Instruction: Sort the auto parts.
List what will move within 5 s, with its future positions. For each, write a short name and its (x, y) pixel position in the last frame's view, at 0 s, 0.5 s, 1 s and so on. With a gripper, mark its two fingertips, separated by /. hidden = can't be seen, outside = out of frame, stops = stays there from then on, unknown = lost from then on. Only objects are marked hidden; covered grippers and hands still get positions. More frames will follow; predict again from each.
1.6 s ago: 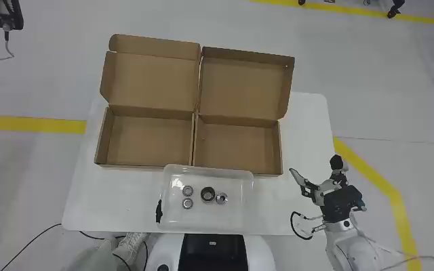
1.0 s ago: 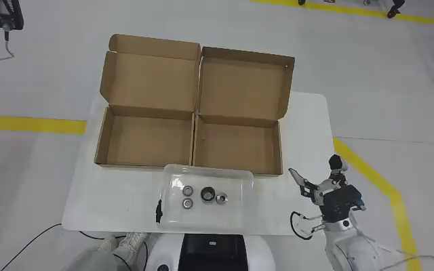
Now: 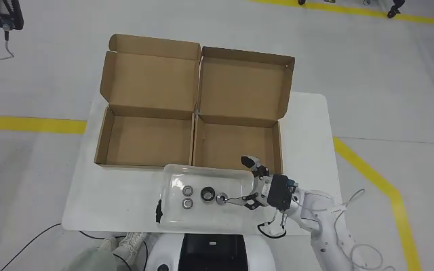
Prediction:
large dark splined metal sleeve: (207, 194) (207, 194) (207, 194) (207, 194) (207, 194) (207, 194) (204, 191) (196, 181) (197, 163) (198, 146) (200, 133)
robot's right gripper: (226, 204)/(242, 156) (225, 205)/(240, 156) (212, 214)/(220, 165) (204, 214)/(208, 179) (205, 217)/(210, 177) (203, 213)/(207, 181) (200, 201)/(202, 187) (189, 193)/(191, 177) (183, 165)/(186, 145) (190, 147)/(195, 123) (196, 148)/(200, 126)

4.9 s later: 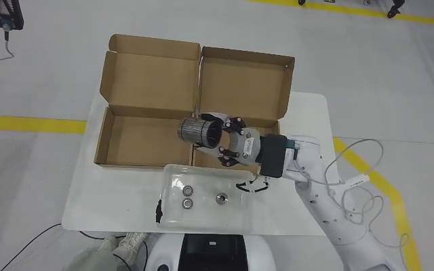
large dark splined metal sleeve: (199, 132) (204, 135) (210, 138) (214, 141) (213, 144) stops
robot's right gripper: (196, 148)/(201, 125) (192, 153)/(196, 134) (202, 150)/(207, 137) (206, 148)/(211, 138) (204, 148)/(210, 138) (205, 150)/(213, 138) (198, 153)/(211, 129) (191, 178)/(202, 146) (190, 185)/(200, 152) (190, 189)/(201, 154) (205, 218)/(214, 181)

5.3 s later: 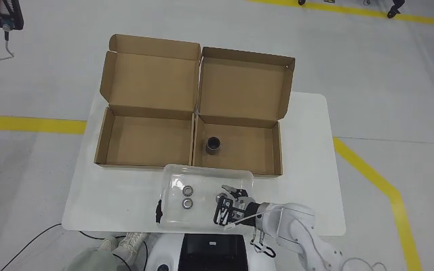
small silver metal cylinder: (222, 199) (222, 199) (214, 195) (207, 192) (192, 178) (180, 144) (197, 123) (211, 131) (226, 139) (235, 144) (234, 147)
robot's right gripper: (216, 219)/(225, 187) (218, 214)/(225, 188) (217, 206)/(221, 194) (206, 201)/(208, 194) (188, 186)/(190, 177) (176, 153)/(179, 143) (194, 134)/(197, 121) (205, 136)/(209, 127) (223, 144)/(227, 138) (230, 146)/(234, 142) (229, 149)/(233, 145)

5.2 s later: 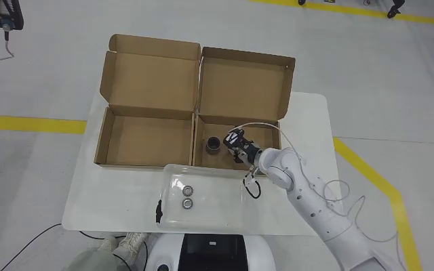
small roller bearing: (188, 191) (188, 191) (188, 191) (188, 191) (188, 191) (188, 191) hidden hidden hidden hidden (178, 171)
robot's right gripper: (227, 152)/(235, 143) (217, 157)/(238, 133) (194, 187)/(204, 160) (191, 191)/(201, 164) (190, 192)/(198, 169) (179, 207)/(185, 186) (182, 204)/(189, 183) (182, 200)/(189, 181) (185, 190)/(186, 187) (174, 191)/(176, 187) (173, 189)/(174, 184)

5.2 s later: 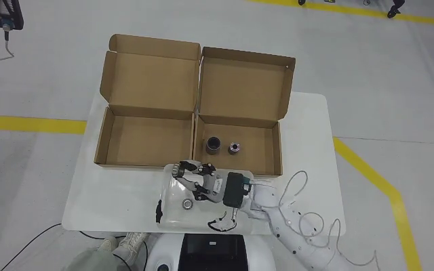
small roller bearing: (178, 171) (171, 154) (164, 145) (166, 142) (171, 138) (167, 139) hidden hidden hidden (175, 141) (175, 141)
robot's right gripper: (177, 178)/(178, 173) (171, 163)/(173, 156) (161, 154)/(163, 147) (158, 155)/(161, 149) (169, 141)/(172, 137) (162, 144)/(163, 140) (166, 140)/(168, 137) (166, 143)/(173, 134) (149, 152)/(165, 122) (140, 181)/(150, 143) (162, 212)/(168, 174)

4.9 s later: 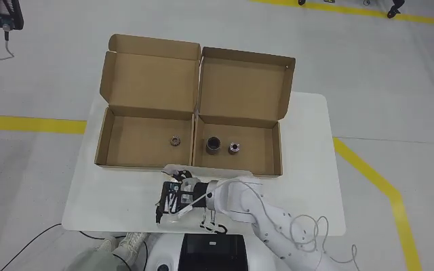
small roller bearing: hidden hidden hidden (187, 202) (186, 196) (186, 194) (185, 193) (178, 187) (169, 176) (161, 160) (153, 144)
robot's right gripper: (158, 209)/(165, 170) (176, 217)/(179, 183) (183, 218)/(186, 187) (186, 216)/(186, 191) (186, 204)/(188, 185) (183, 212)/(185, 182) (179, 196)/(179, 192) (175, 194)/(176, 190) (162, 183)/(164, 177) (150, 155)/(152, 147) (147, 140)/(149, 132)

